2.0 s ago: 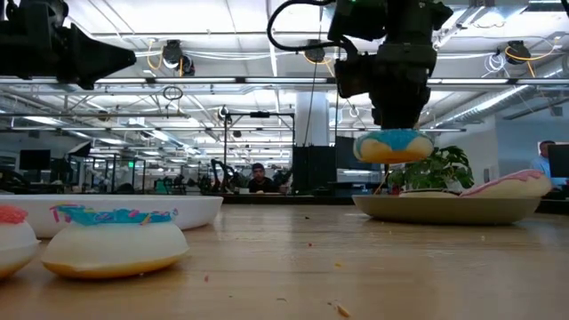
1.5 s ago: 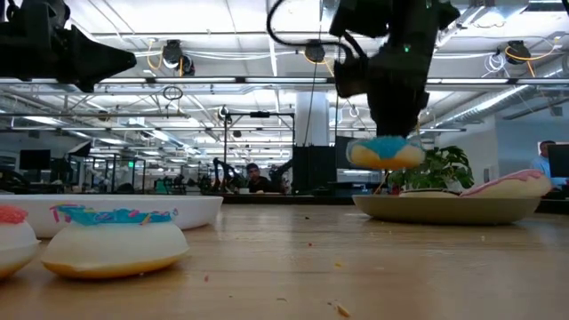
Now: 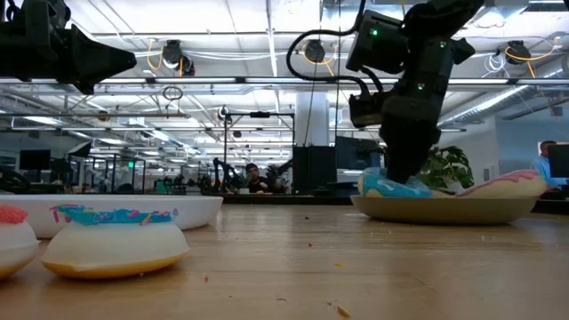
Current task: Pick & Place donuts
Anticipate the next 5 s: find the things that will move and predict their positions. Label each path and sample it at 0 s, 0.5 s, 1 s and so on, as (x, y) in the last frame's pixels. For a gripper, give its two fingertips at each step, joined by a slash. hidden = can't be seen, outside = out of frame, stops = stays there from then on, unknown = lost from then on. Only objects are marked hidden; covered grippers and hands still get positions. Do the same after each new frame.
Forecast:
large blue-glazed donut: (396, 187) (385, 193) stops
robot's left gripper: (139, 60)/(137, 57) (139, 60)/(137, 57) (139, 60)/(137, 57) (139, 60)/(138, 58) (139, 61)/(137, 58) (144, 9)/(141, 3) outside (95, 3)/outside (16, 46)/outside outside outside
robot's right gripper: (389, 181)/(391, 183) (387, 148)/(388, 155) outside (443, 11)/(443, 11) (451, 36)/(451, 36) (451, 35)/(451, 35) (450, 45)/(450, 45) (450, 46)/(450, 46) (451, 41)/(451, 41) (451, 36)/(451, 36) (451, 35)/(451, 35)

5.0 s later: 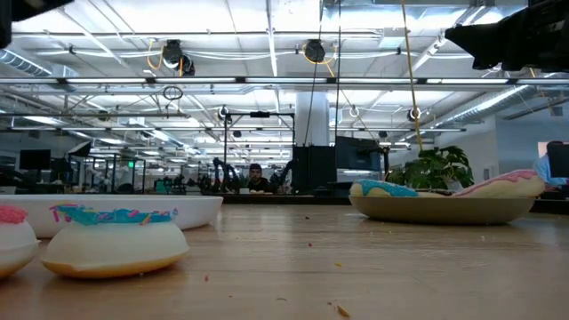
small pale donut: hidden hidden hidden hidden hidden hidden hidden hidden hidden (48, 43) (125, 106)
robot's left gripper: outside outside outside outside outside outside outside outside outside (68, 51)/(30, 19) (139, 117)/(129, 110)

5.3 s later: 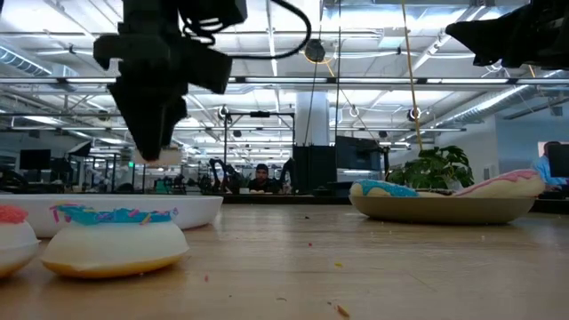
robot's left gripper: (161, 169)/(151, 165) (141, 214)/(125, 222) (151, 205)/(124, 214) (189, 147)/(161, 147) (150, 54)/(98, 4) (58, 13)/outside (61, 6)/outside outside (87, 0)/outside (167, 6)/outside (164, 54)/outside

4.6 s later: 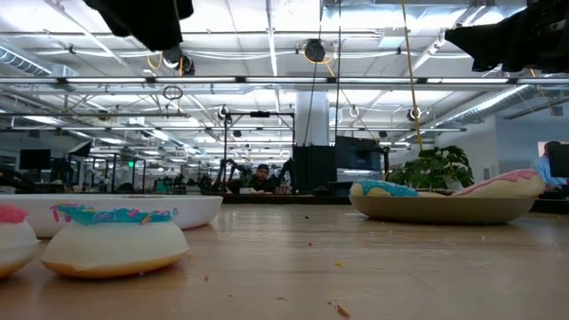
small white donut with blue icing and sprinkles: (116, 244) (116, 244) (116, 244) (116, 244) (116, 243) (119, 243) (118, 192) (152, 55) (100, 37) (76, 134) (82, 204)
robot's left gripper: (171, 24)/outside (147, 64)/outside (176, 150)/(49, 99) (192, 194)/(92, 190) (191, 231)/(80, 258) (176, 248)/(67, 273) (192, 215)/(137, 215) (189, 39)/(163, 20) (113, 31)/(90, 16) (87, 161)/(72, 158) (100, 212)/(83, 221)

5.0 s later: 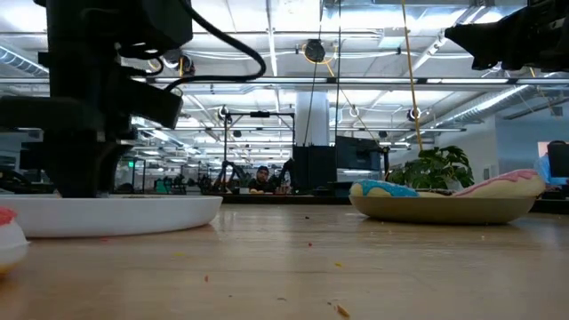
robot's left gripper: (100, 212)/(83, 221) (109, 207)/(86, 215) (106, 197)/(70, 207) (161, 71)/(140, 49) outside outside outside outside outside outside outside

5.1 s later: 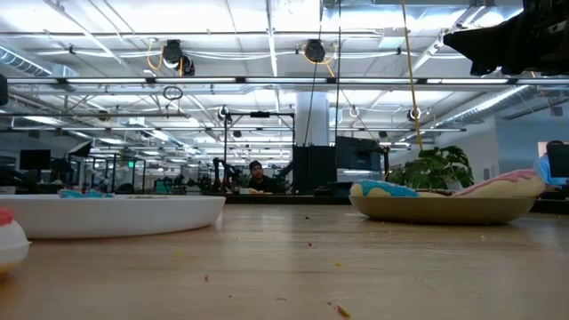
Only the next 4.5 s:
small donut with white icing and sprinkles: hidden hidden (142, 1) (158, 42) (165, 65) (168, 108) (172, 174) (156, 194) (155, 203) (155, 203)
robot's left gripper: outside outside outside (188, 71)/(182, 66) (173, 77)/(165, 70) (189, 107)/(185, 102) (187, 184)/(185, 181) (162, 214)/(156, 215) (180, 197)/(167, 194) (193, 124)/(182, 105)

